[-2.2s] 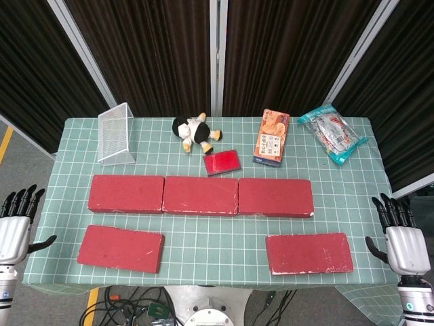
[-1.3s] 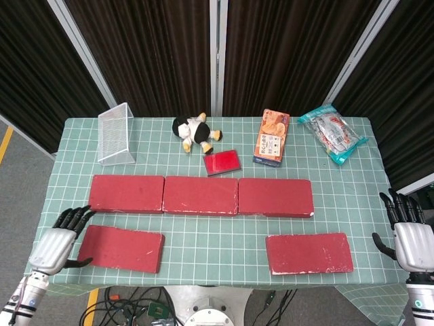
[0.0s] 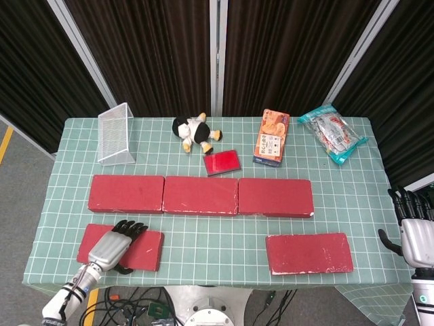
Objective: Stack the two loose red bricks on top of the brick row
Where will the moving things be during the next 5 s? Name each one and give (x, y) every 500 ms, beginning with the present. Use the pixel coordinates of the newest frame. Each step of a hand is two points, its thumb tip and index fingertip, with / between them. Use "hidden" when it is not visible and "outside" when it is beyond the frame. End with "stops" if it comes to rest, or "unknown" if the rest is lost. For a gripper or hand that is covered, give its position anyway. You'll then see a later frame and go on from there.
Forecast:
red brick: (121, 247) (122, 246) (127, 227) (139, 197) (154, 189) (154, 188) (153, 190) stops
left robot hand: (132, 270)/(148, 227) (132, 269)/(146, 225) (138, 250)/(152, 207) (150, 219)/(163, 176) (165, 209)/(177, 168) (166, 208)/(178, 167) (166, 209)/(177, 169) (165, 210)/(176, 170) (165, 210)/(176, 169) (162, 211)/(173, 168) (117, 215)/(118, 167)
right robot hand: (379, 230)/(388, 190) (380, 229)/(388, 189) (381, 228)/(392, 189) (383, 227)/(394, 189) (387, 227)/(398, 189) (387, 227)/(398, 190) (386, 227)/(397, 190) (385, 228)/(397, 190) (386, 228)/(397, 190) (387, 228)/(398, 190) (377, 250)/(379, 205)

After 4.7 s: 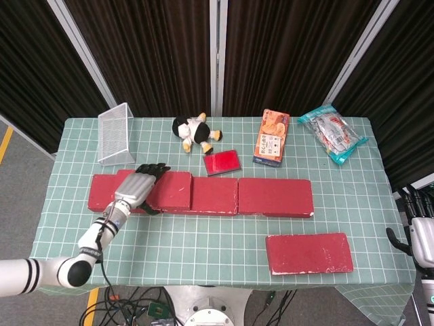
red brick: (309, 254) (309, 254) (309, 254) (309, 254) (307, 252) (308, 250) (298, 218) (265, 192) (244, 190) (237, 191) (234, 192)
left robot hand: (160, 212)/(170, 168) (87, 217)/(83, 167) (57, 231)/(44, 182) (54, 232)/(39, 184) (55, 233)/(40, 185) (55, 235)/(41, 187) (52, 236)/(35, 189) (54, 238)/(38, 190) (58, 243)/(44, 194) (56, 243)/(41, 195) (55, 245)/(40, 196)
right robot hand: (388, 228)/(399, 190) (369, 265)/(366, 216) (337, 280)/(320, 233) (320, 274)/(303, 230) (314, 273)/(299, 228) (313, 271)/(299, 224) (302, 240)/(289, 191) (272, 212)/(256, 167) (251, 208)/(235, 166) (244, 209)/(230, 167) (240, 210)/(227, 168)

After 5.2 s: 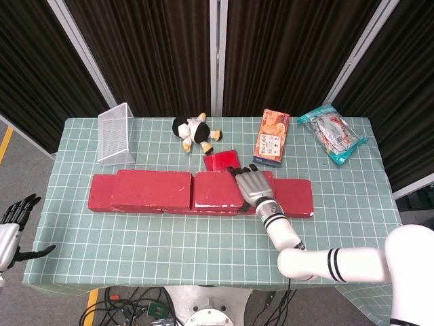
right robot hand: (239, 210)/(227, 168) (235, 211)/(224, 168) (234, 211)/(224, 168) (234, 211)/(223, 168) (233, 211)/(222, 169) (232, 211)/(222, 169) (232, 211)/(221, 168) (231, 211)/(221, 169) (235, 211)/(223, 169) (240, 211)/(227, 168) (256, 210)/(243, 164)

